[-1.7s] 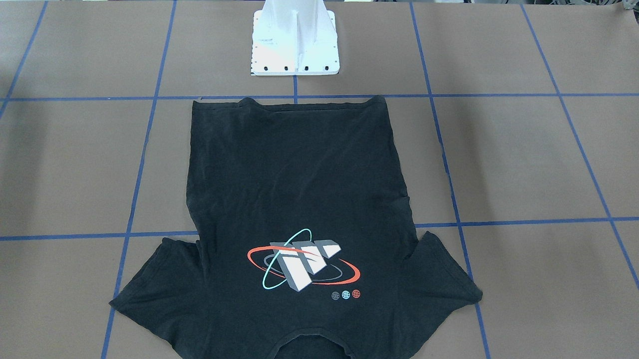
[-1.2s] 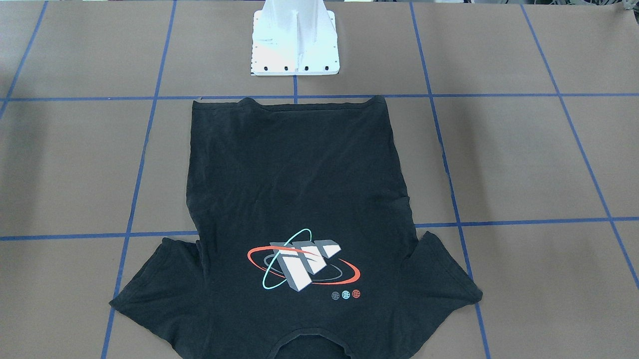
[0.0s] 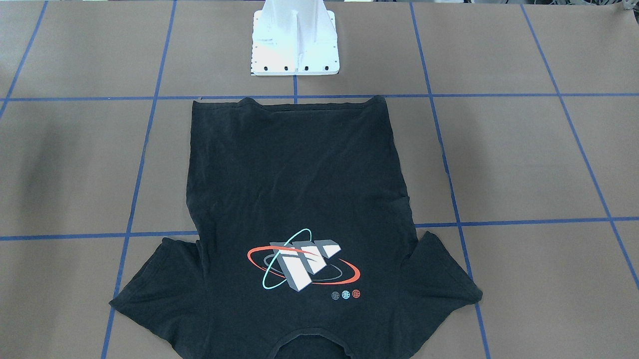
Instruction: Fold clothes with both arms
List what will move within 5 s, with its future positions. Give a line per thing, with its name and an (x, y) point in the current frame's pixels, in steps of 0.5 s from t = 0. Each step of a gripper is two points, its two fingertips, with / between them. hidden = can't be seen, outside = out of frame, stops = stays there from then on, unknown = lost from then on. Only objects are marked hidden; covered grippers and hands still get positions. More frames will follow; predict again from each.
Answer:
robot's left gripper: outside outside (622, 253)/(581, 239) (557, 267)/(523, 257) (532, 272)/(499, 263) (527, 273)/(495, 264) stops
robot's right gripper: outside (12, 252)/outside (46, 273)/outside (93, 282)/(48, 294) (118, 292)/(77, 304) (131, 293)/(93, 304) (124, 297)/(107, 302) (120, 300)/(117, 301) (136, 299)/(136, 299) (213, 285)/(212, 285) (253, 300)/(253, 300)

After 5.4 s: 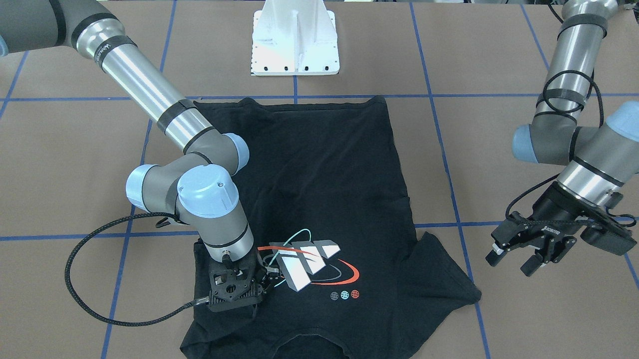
robot's left gripper: (523, 272)/(491, 263) (486, 281)/(453, 274) (491, 293)/(459, 293) (500, 296)/(468, 296) (493, 296)/(465, 296) (489, 297)/(466, 297) (482, 296)/(465, 297) (471, 297)/(470, 297) (458, 295)/(458, 295) (409, 284)/(408, 284) (358, 303)/(357, 303)
robot's right gripper: (258, 302)/(257, 303) (267, 288)/(240, 293) (267, 276)/(227, 283) (262, 278)/(221, 284) (258, 279)/(217, 285) (256, 280)/(215, 287) (255, 282)/(214, 288) (254, 282)/(213, 288) (254, 282)/(213, 288) (250, 277)/(210, 282) (239, 273)/(198, 279)

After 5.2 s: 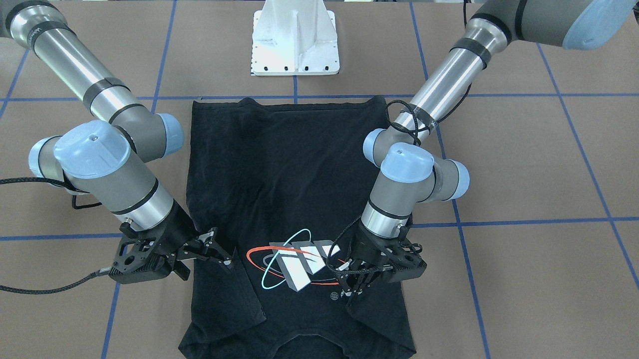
robot's left gripper: (349, 303)/(348, 303) (352, 296)/(332, 298) (373, 233)/(342, 228) (405, 170)/(377, 164) (414, 157)/(389, 153) stops
robot's right gripper: (230, 270)/(190, 276) (228, 267)/(188, 273) (227, 232)/(191, 239) (225, 178)/(191, 181) (218, 134)/(188, 136) (219, 113)/(191, 115) (215, 100)/(186, 103) (215, 102)/(188, 104) (214, 103)/(194, 104) (210, 104)/(195, 104) (204, 104)/(201, 104)

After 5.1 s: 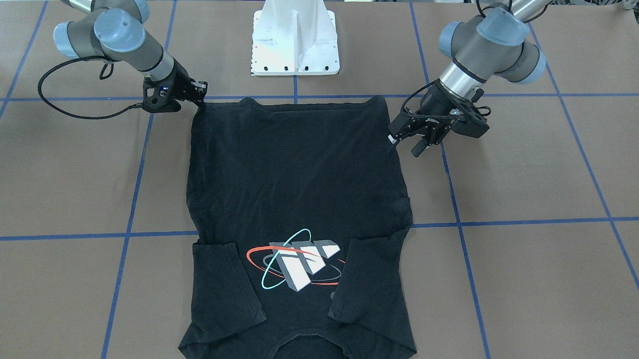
robot's left gripper: (412, 156)/(387, 152) (415, 157)/(390, 154) (416, 158)/(390, 154) (416, 158)/(391, 155) (416, 159)/(391, 155) (416, 159)/(391, 155) (416, 159)/(391, 155) (415, 158)/(390, 154) (415, 157)/(390, 154) (416, 147)/(392, 144) (391, 120)/(368, 119)

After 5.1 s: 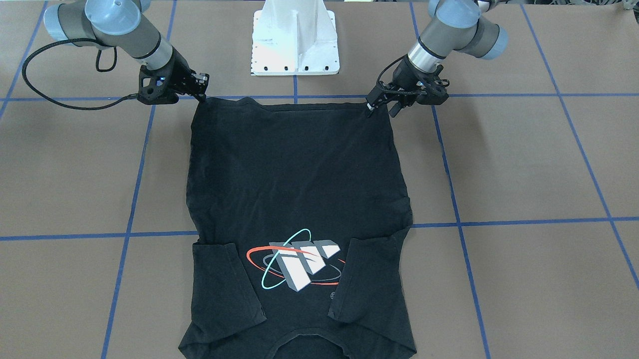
robot's left gripper: (389, 117)/(366, 117) (388, 111)/(364, 113) (388, 109)/(364, 112) (386, 105)/(363, 108) (385, 103)/(363, 106) (384, 103)/(363, 105) (380, 103)/(365, 105) (380, 102)/(366, 104) (382, 103)/(368, 105) (381, 102)/(367, 104) (376, 103)/(370, 104)
robot's right gripper: (204, 99)/(204, 99) (202, 99)/(202, 99) (201, 99)/(201, 99) (201, 100)/(201, 100) (200, 100)/(199, 100) (198, 100)/(197, 100) (196, 101)/(195, 101) stops

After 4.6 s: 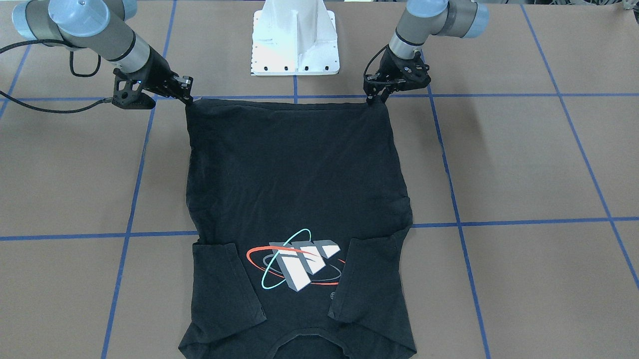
robot's left gripper: (380, 102)/(367, 104) (373, 103)/(372, 103) (374, 94)/(373, 94) (380, 95)/(377, 95) (392, 93)/(369, 96) (390, 94)/(365, 97) (392, 92)/(369, 92) (395, 95)/(373, 93) (388, 102)/(366, 100) (378, 105)/(362, 104) (375, 105)/(363, 105)

